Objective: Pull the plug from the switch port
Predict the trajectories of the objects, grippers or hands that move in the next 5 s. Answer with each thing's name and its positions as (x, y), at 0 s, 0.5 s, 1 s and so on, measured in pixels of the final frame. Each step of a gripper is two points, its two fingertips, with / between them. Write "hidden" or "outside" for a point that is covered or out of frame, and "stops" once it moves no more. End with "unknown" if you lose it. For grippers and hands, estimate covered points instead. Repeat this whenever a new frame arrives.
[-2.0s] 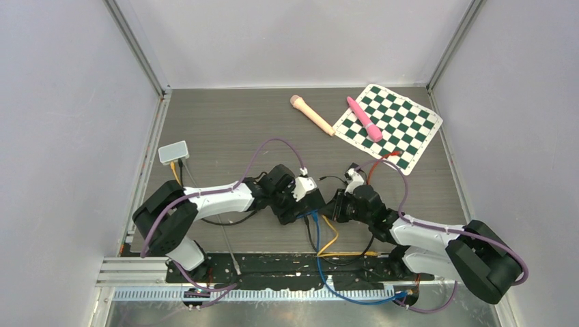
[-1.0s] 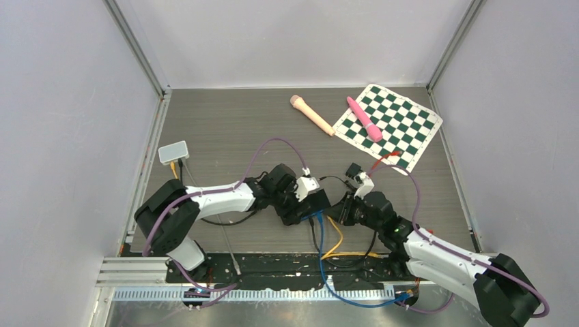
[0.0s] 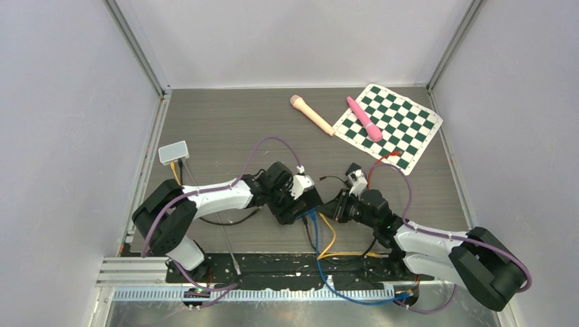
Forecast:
robot's left gripper: (283, 204)/(292, 218) (282, 205)/(292, 218) (283, 205)/(293, 218) (276, 199)/(290, 218) (279, 202)/(290, 216) (276, 201)/(288, 215) (280, 204)/(291, 217) (283, 206)/(294, 218) (280, 197)/(294, 212) (276, 193)/(292, 209) (273, 191)/(288, 209)
robot's right gripper: (317, 210)/(319, 210) (318, 213)/(319, 214) (319, 212)/(321, 212) (303, 216)/(307, 216) (307, 216)/(308, 216) (306, 217)/(307, 217) (311, 219)/(312, 219) (314, 220)/(315, 220) (312, 224)/(315, 224) (312, 216)/(321, 216) (315, 216)/(324, 216)

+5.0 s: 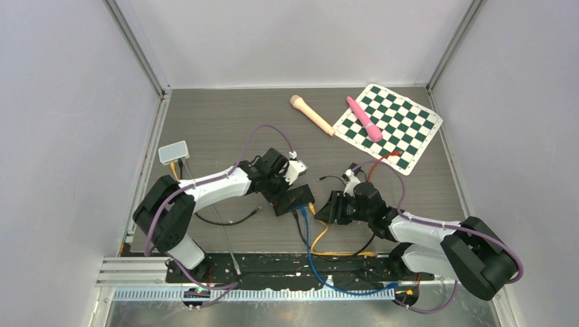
yellow ethernet cable: (331, 240) (331, 240) (330, 239) (330, 239) (330, 239) (330, 239) (329, 240) (330, 241) (333, 245) (349, 220) (361, 215)
robot's right gripper: (315, 216)/(324, 216) (312, 212)/(320, 214) (310, 204)/(316, 209) (310, 199)/(313, 203) (309, 199)/(311, 203) (308, 200)/(309, 203) (308, 202)/(309, 202) (310, 210)/(311, 210) (313, 215)/(313, 216) (351, 170)/(352, 170) (376, 159)/(377, 159)

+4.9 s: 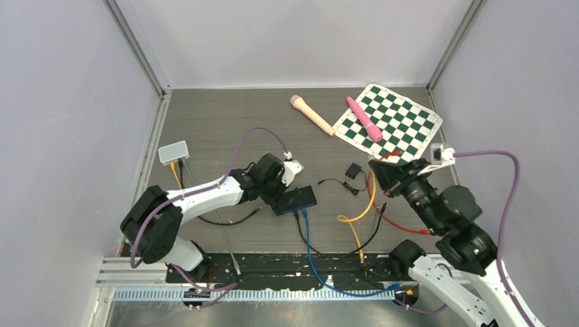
yellow ethernet cable: (360, 215) (367, 212) (355, 213) (342, 209) (342, 206) (345, 203) (348, 201) (353, 199) (357, 197) stops
robot's left gripper: (270, 188)/(287, 207) (268, 183)/(286, 201) (264, 184)/(283, 201) (261, 182)/(281, 199) (257, 185)/(277, 202) (257, 188)/(278, 204) (258, 188)/(278, 204) (257, 189)/(277, 204) (257, 188)/(277, 204) (262, 185)/(281, 202) (272, 194)/(287, 213)
robot's right gripper: (371, 160)/(372, 160) (381, 160)/(382, 159) (363, 156)/(365, 156) (338, 148)/(347, 147) (340, 160)/(355, 158) (344, 203)/(356, 203) (335, 211)/(337, 211) (340, 199)/(340, 199) (347, 201)/(353, 200) (349, 187)/(365, 186) (315, 211)/(327, 208)

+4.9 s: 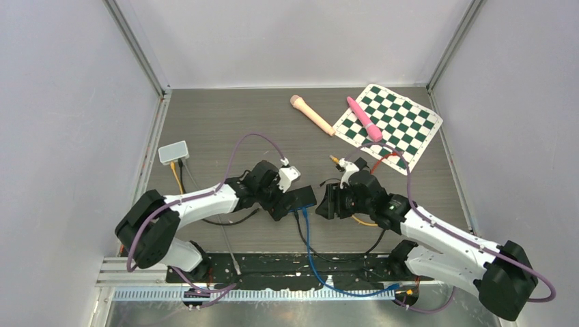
robot's left gripper: (271, 194)/(287, 212) (278, 194)/(291, 213) (279, 199)/(290, 216) (279, 199)/(291, 215) (281, 199)/(291, 214) (281, 199)/(292, 215) (277, 198)/(291, 217) (251, 168)/(274, 184) (269, 187)/(285, 208) (279, 196)/(291, 217) (281, 199)/(290, 216)
robot's right gripper: (317, 210)/(329, 208) (311, 215)/(322, 214) (307, 216)/(317, 215) stops

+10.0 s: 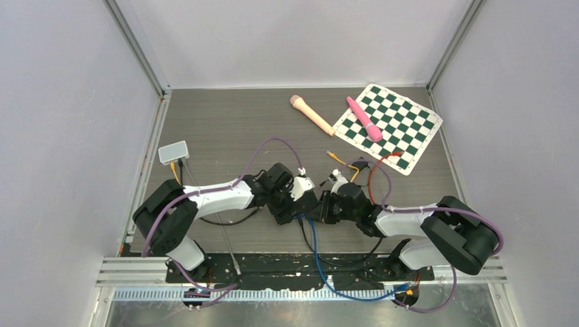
blue ethernet cable: (343, 272) (348, 277) (339, 250) (332, 232) (331, 237) (330, 250) (325, 279) (314, 237) (316, 201) (359, 203) (369, 210)
robot's right gripper: (307, 217)/(309, 217) (308, 220)/(310, 220) (329, 174)/(330, 173) (315, 166)/(315, 165) (320, 172)/(320, 171) (302, 191)/(301, 191) (278, 230)/(278, 230) (310, 182)/(311, 182) (327, 153)/(329, 152) (373, 146)/(376, 145) (336, 157)/(339, 157)

